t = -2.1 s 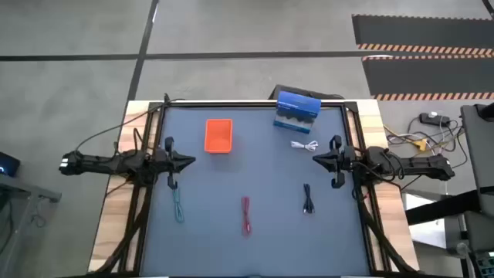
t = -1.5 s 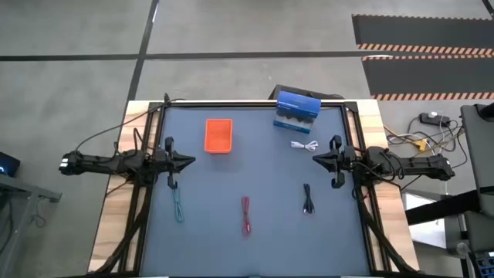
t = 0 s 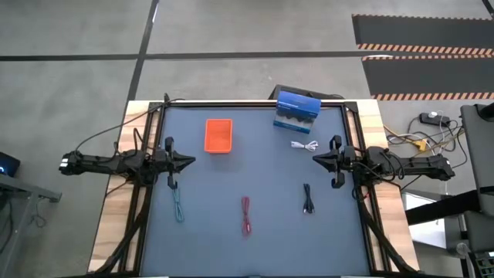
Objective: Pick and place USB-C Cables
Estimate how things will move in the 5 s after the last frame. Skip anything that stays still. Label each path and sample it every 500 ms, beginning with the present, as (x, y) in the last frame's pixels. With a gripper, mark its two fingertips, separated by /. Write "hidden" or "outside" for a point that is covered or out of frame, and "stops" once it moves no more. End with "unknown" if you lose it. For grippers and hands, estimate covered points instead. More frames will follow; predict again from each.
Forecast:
left gripper: (196, 160)/(196, 158) (196, 160)/(196, 158) (192, 155)/(192, 154) (181, 146)/(181, 144) (184, 144)/(184, 143) (198, 142)/(198, 141) (229, 148)/(229, 146) (241, 169)/(241, 168) (240, 196)/(243, 195) (240, 207)/(247, 208) (239, 211)/(251, 213)

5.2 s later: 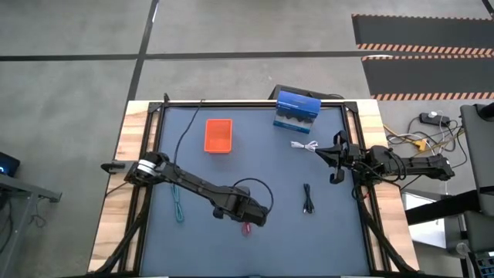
red coiled cable: (246, 215) (246, 215) (246, 215) (246, 215) (245, 215) (244, 215) (240, 198) (232, 171) (225, 141) (220, 133) (215, 127)
left gripper: (239, 212)/(253, 215) (239, 213)/(253, 215) (239, 214)/(252, 216) (241, 214)/(250, 216) (243, 214)/(247, 215) (244, 213)/(247, 214) (239, 195)/(242, 196) (232, 167)/(235, 168) (225, 137)/(228, 139) (220, 129)/(223, 131) (215, 123)/(219, 125)

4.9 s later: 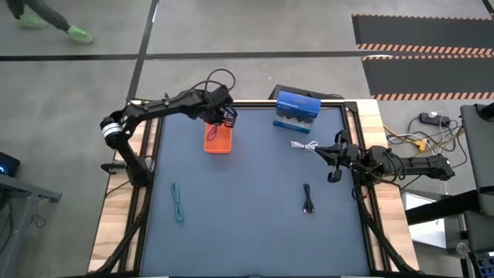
red coiled cable: (215, 127) (216, 129) (217, 131) (217, 133) stops
left gripper: (215, 123)/(218, 124) (216, 125)/(219, 127) (217, 128)/(220, 129) (217, 130)/(220, 131) (216, 131)/(219, 133) (216, 132)/(219, 133) stops

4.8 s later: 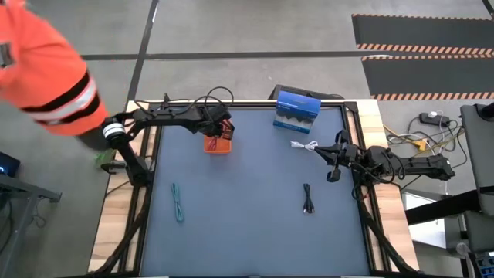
left gripper: (215, 135)/(218, 137) (214, 134)/(222, 137) (213, 134)/(223, 137) (212, 134)/(223, 138) (211, 134)/(223, 138) (211, 133)/(223, 138) (211, 133)/(223, 137) (205, 145)/(218, 149) (194, 171)/(207, 175) (184, 192)/(197, 196) (179, 194)/(192, 198)

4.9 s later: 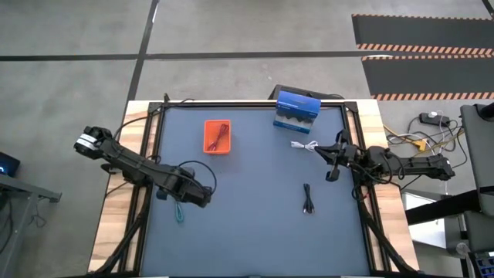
teal coiled cable: (178, 202) (178, 202) (178, 202) (178, 202) (178, 202) (178, 202) (178, 202) (181, 203) hidden (215, 174) (229, 172)
left gripper: (180, 194)/(193, 198) (175, 196)/(188, 200) (174, 198)/(187, 201) (172, 198)/(185, 201) (171, 199)/(184, 201) (174, 199)/(182, 201) (177, 200)/(180, 200) (180, 199)/(183, 199) (191, 192)/(194, 192) (209, 179)/(212, 179) (228, 172)/(231, 173)

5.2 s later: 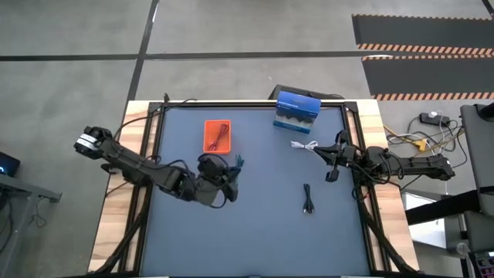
teal coiled cable: (235, 171) (237, 149) (232, 137) (218, 140) (210, 140) (213, 134) (215, 131) (215, 131) (215, 133) (216, 135) (215, 137)
left gripper: (234, 171)/(237, 171) (235, 150)/(238, 151) (231, 137)/(234, 138) (217, 136)/(220, 137) (210, 136)/(213, 137) (212, 130)/(215, 131) (214, 128)/(217, 128) (215, 128)/(218, 130) (215, 130)/(218, 131) (216, 132)/(219, 134) (215, 134)/(218, 136)

